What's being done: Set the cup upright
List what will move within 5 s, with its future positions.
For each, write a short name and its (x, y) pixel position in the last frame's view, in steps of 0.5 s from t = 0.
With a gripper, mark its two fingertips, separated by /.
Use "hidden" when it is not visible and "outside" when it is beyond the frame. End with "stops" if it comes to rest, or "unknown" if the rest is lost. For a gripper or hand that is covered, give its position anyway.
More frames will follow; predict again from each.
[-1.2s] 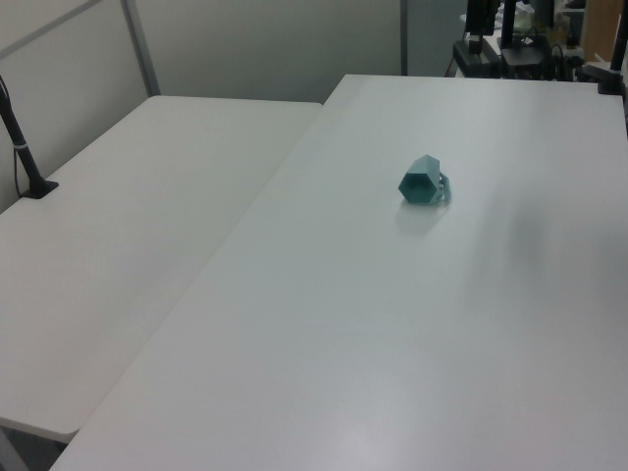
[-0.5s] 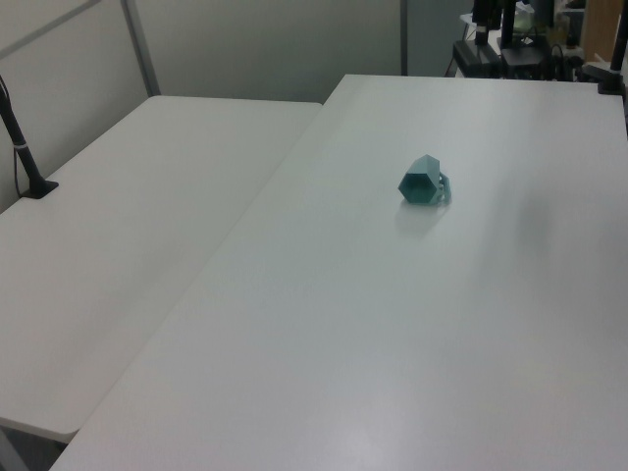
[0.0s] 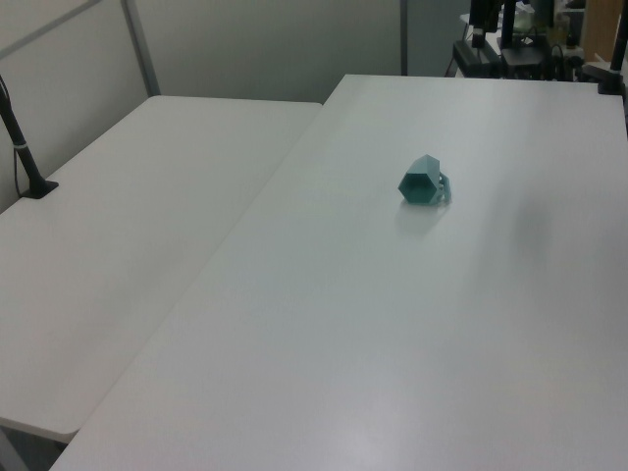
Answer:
teal hexagonal cup: (424, 181) (424, 181) (424, 181) (424, 181) (424, 181) (424, 181) (424, 181) (424, 181) (424, 180) (424, 179) (424, 167)
gripper: (490, 31)/(477, 45) (468, 40)/(449, 58) (445, 64)/(427, 97) (421, 104)/(410, 147) (415, 134)/(410, 178) (418, 153)/(418, 194) (423, 150)/(422, 190) (420, 152)/(418, 189) (423, 162)/(422, 177) (422, 160)/(422, 165) (421, 158)/(420, 163)

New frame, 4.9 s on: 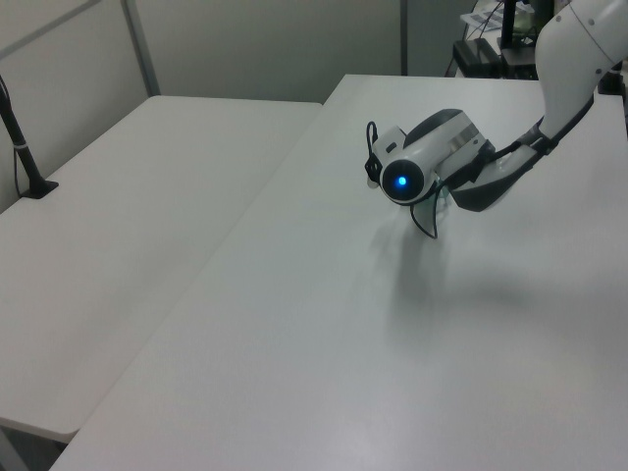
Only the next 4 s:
teal hexagonal cup: (424, 176) (424, 137) (449, 129) (452, 155) (457, 180) (452, 193) stops
gripper: (422, 159)/(421, 164) (431, 123)/(429, 127) (456, 121)/(454, 124) (459, 154)/(456, 155) (466, 177)/(463, 179) (461, 190)/(459, 192) (461, 189)/(454, 192) (467, 165)/(441, 176) (447, 97)/(421, 105)

